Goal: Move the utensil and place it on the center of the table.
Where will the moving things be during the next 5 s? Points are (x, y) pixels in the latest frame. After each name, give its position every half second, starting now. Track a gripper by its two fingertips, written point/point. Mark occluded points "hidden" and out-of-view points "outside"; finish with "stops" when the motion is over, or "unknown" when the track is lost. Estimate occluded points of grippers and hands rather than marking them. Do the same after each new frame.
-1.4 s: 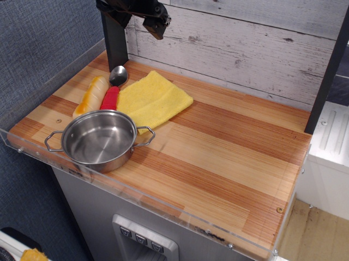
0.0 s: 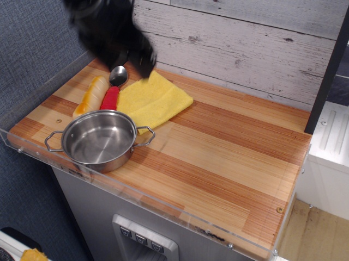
steel pot with two handles: (100, 141) (100, 141) (100, 141) (101, 141) (106, 140) (112, 135) (123, 115) (145, 89) (182, 99) (208, 119) (206, 126)
yellow cloth: (152, 101) (152, 101) (152, 101) (152, 101) (153, 100) (156, 97) (157, 95) stops
black robot gripper: (111, 67)/(145, 78) (105, 111)/(139, 126) (94, 135)/(127, 150) (104, 148)/(132, 164) (122, 153)/(139, 164) (130, 153)/(140, 162) (140, 131)/(150, 140) (162, 104)/(172, 112) (198, 116)/(208, 125) (222, 139)/(231, 147) (220, 146)/(228, 155)

